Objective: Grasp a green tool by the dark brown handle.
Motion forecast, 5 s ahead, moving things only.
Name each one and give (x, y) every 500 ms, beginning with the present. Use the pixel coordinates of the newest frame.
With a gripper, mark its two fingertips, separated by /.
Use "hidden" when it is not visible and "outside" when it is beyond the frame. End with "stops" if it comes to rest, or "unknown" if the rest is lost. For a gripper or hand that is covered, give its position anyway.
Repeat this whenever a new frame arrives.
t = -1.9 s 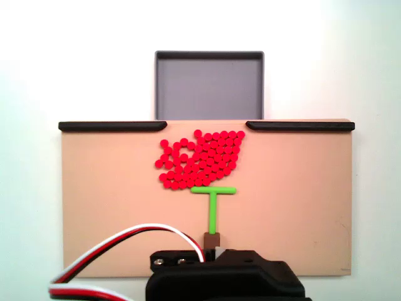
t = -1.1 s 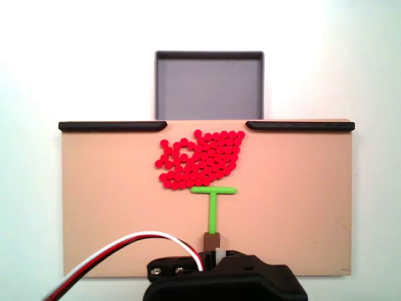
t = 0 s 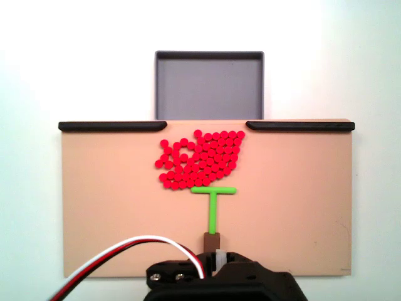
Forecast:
black robot gripper: (218, 251)/(223, 251) (215, 261)/(221, 261) (214, 268)/(220, 268) (215, 263)/(221, 263) (210, 255)/(218, 255) (197, 256)/(217, 255) (184, 257)/(217, 255) (177, 259)/(226, 256) (182, 256)/(234, 254) (185, 253)/(234, 250) (185, 250)/(234, 247)

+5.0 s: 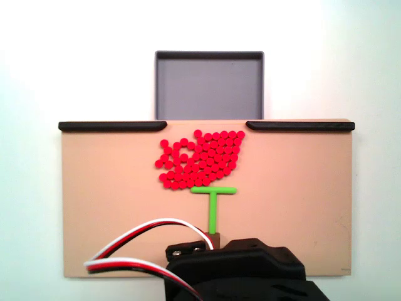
green T-shaped tool with brown handle: (212, 224) (212, 224) (212, 224) (211, 224) (212, 223) (214, 222) (216, 222) (217, 227) (218, 234) (216, 236) (214, 235)
black robot gripper: (185, 250)/(234, 247) (187, 249)/(233, 246) (193, 248)/(229, 246) (199, 248)/(225, 246) (203, 247)/(225, 246) (206, 247)/(227, 245) (208, 247)/(229, 245) (209, 253)/(230, 252) (210, 261)/(232, 260) (207, 265)/(230, 263) (206, 263)/(228, 260)

